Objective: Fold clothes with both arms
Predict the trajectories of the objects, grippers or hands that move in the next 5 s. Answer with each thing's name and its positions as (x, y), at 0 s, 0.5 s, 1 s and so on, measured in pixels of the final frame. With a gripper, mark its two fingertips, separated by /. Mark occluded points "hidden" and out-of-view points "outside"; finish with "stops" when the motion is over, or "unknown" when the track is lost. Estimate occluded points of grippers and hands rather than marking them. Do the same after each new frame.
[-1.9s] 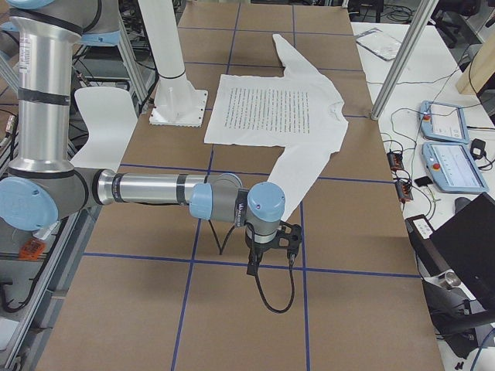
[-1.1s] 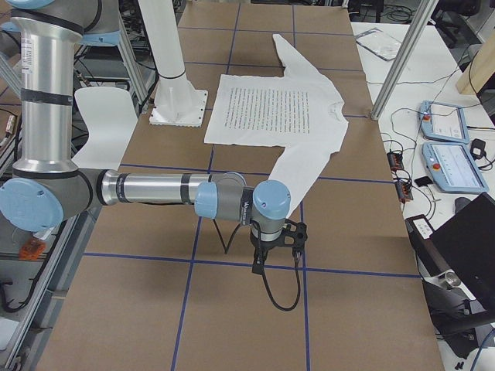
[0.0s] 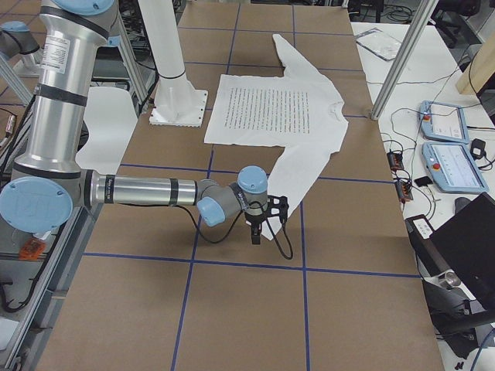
white long-sleeved printed shirt: (285, 124) (285, 124) (285, 124) (285, 124) (285, 123) (285, 123) (284, 119) (282, 114) (281, 111) (280, 108) (279, 106)
robot's right gripper: (259, 220)/(258, 242) (254, 218)/(253, 239) (256, 221)/(256, 241) (258, 222)/(258, 238) (260, 224)/(260, 233) (261, 219)/(261, 220) (267, 184)/(267, 185) (287, 118)/(287, 119) (286, 71)/(286, 71) (274, 64)/(275, 65) (281, 67)/(281, 68)

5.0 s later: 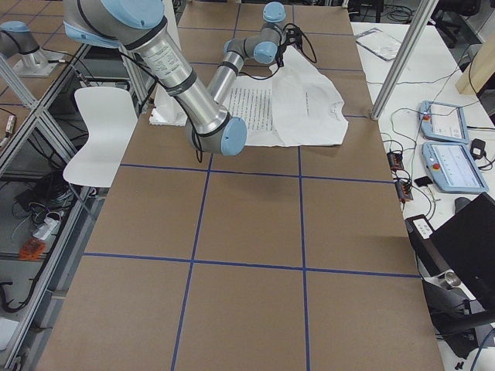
robot's left gripper: outside/(295, 2) outside/(296, 2) outside/(298, 3) outside/(298, 3) outside/(298, 3) outside/(299, 3) outside/(300, 3) outside/(302, 3) outside/(303, 5) (303, 9)/(300, 16) (290, 18)/(289, 25)
robot's right gripper: (281, 67)/(281, 67) (290, 54)/(290, 55) (292, 49)/(292, 50) (291, 59)/(291, 60) (280, 68)/(280, 69) (274, 75)/(274, 75) (273, 69)/(274, 78) (273, 69)/(275, 82) (278, 78)/(280, 90) (284, 75)/(285, 87) (288, 71)/(288, 83)

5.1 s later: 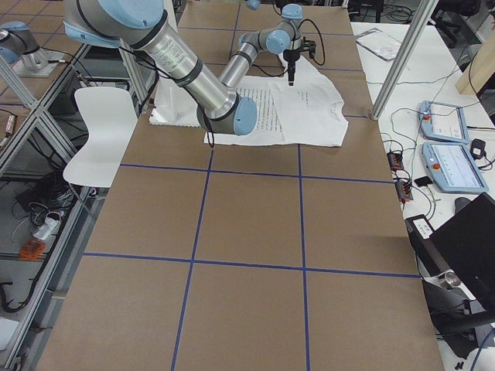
robot's left gripper: (286, 20)/(286, 27) (276, 30)/(279, 35) (272, 33)/(275, 37) (272, 35)/(274, 39) (273, 37)/(275, 39) (276, 38)/(277, 39) (287, 37)/(287, 37) (308, 35)/(308, 35) (323, 46)/(323, 47) (313, 65)/(313, 65) (294, 73)/(295, 73)
robot's right gripper: (290, 73)/(290, 85) (290, 82)/(291, 95) (289, 83)/(290, 96) (289, 83)/(290, 97) (289, 84)/(290, 97) (288, 88)/(289, 101) (289, 103)/(291, 117) (295, 119)/(297, 134) (296, 138)/(300, 155) (293, 152)/(297, 169) (293, 154)/(296, 172)

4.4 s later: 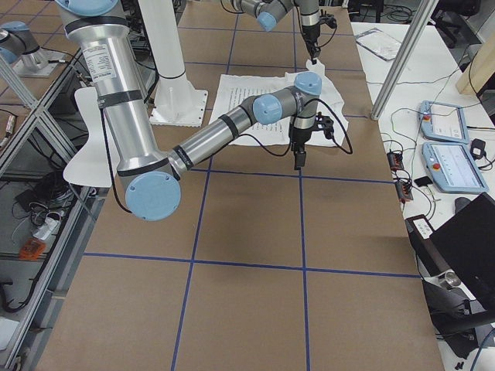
robot's left gripper: (315, 63)/(315, 63) (297, 71)/(297, 72) (283, 79)/(283, 79) (278, 84)/(278, 84) (277, 103)/(278, 103) (276, 116)/(277, 117) (273, 115)/(276, 120) (266, 97)/(269, 104) (260, 74)/(260, 81) (257, 64)/(256, 71) (257, 63)/(255, 70)
robot's right gripper: (294, 151)/(297, 168) (293, 154)/(296, 172) (293, 158)/(297, 175) (294, 163)/(298, 181) (294, 164)/(298, 182) (294, 166)/(297, 183) (294, 165)/(297, 183) (287, 158)/(289, 176) (269, 146)/(268, 162) (245, 131)/(241, 147) (219, 125)/(214, 138)

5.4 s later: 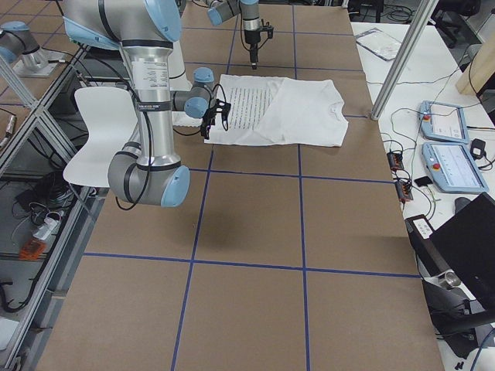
robot's left gripper: (256, 63)/(255, 70) (256, 64)/(254, 71) (256, 64)/(254, 71) (256, 64)/(254, 71) (256, 65)/(254, 71) (256, 65)/(255, 72) (252, 64)/(252, 71) (235, 68)/(236, 76) (223, 72)/(224, 80) stops
robot's right gripper: (213, 126)/(208, 139) (212, 130)/(206, 142) (211, 134)/(207, 143) (211, 136)/(207, 145) (209, 138)/(206, 144) (208, 140)/(208, 141) (213, 134)/(213, 134) (216, 129)/(216, 130) stops

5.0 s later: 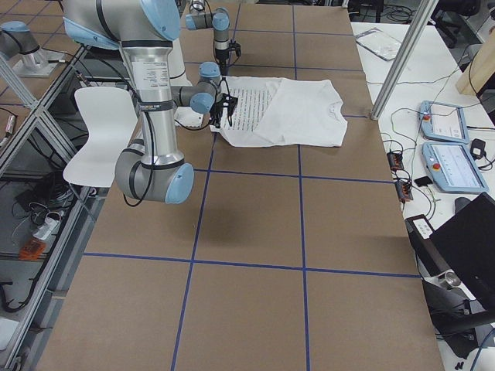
white long-sleeved printed shirt: (278, 111) (278, 111) (278, 111) (278, 110) (278, 109) (275, 108) (269, 106) (263, 105) (266, 104) (272, 104) (277, 104)
robot's left gripper: (222, 75)/(223, 81) (223, 77)/(223, 81) (222, 78)/(223, 80) (222, 78)/(222, 78) (221, 70)/(221, 71) (217, 61)/(217, 61) (209, 58)/(209, 59) (205, 56)/(205, 56) (211, 55)/(211, 56) (230, 52)/(230, 52) (247, 50)/(247, 50)
robot's right gripper: (218, 127)/(218, 128) (219, 127)/(219, 128) (220, 128)/(219, 128) (221, 127)/(221, 128) (225, 124)/(224, 125) (217, 125)/(216, 126) (203, 120)/(203, 120) (198, 116)/(197, 117) (215, 115)/(215, 116) (234, 110)/(234, 110) (251, 105)/(251, 106)

